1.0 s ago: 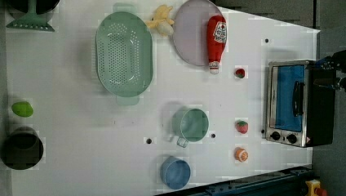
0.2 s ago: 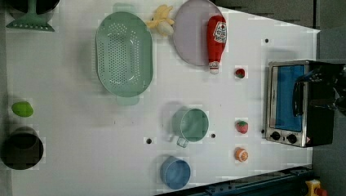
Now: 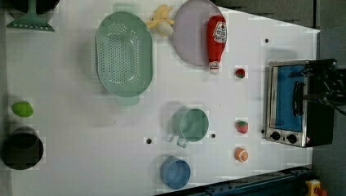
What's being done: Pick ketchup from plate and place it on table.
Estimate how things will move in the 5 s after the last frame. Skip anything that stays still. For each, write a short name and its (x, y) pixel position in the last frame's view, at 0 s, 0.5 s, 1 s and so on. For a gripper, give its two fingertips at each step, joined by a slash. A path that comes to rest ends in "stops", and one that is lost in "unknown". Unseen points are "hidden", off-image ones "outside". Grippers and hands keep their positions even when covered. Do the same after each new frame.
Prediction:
red plush ketchup bottle: (216, 42) (216, 42) (216, 42) (216, 42) (216, 42) (216, 42) (217, 38) (228, 40) (281, 52) (287, 75) (249, 99)
black robot gripper: (288, 76)/(304, 98) (258, 68)/(275, 86) (237, 60)/(254, 72) (225, 53)/(242, 61) (214, 46)/(231, 50) (205, 40)/(221, 43) (206, 38)/(217, 40) (215, 41)/(227, 43) (265, 51)/(278, 54) (270, 71)/(284, 75) (236, 97)/(248, 99)

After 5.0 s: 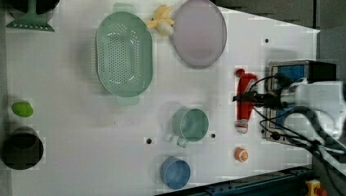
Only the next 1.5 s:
red plush ketchup bottle: (245, 101) (231, 100) (223, 103) (223, 103)
black robot gripper: (233, 99)/(244, 101) (224, 99)/(235, 103) (232, 91)/(247, 100) (280, 77)/(284, 96)

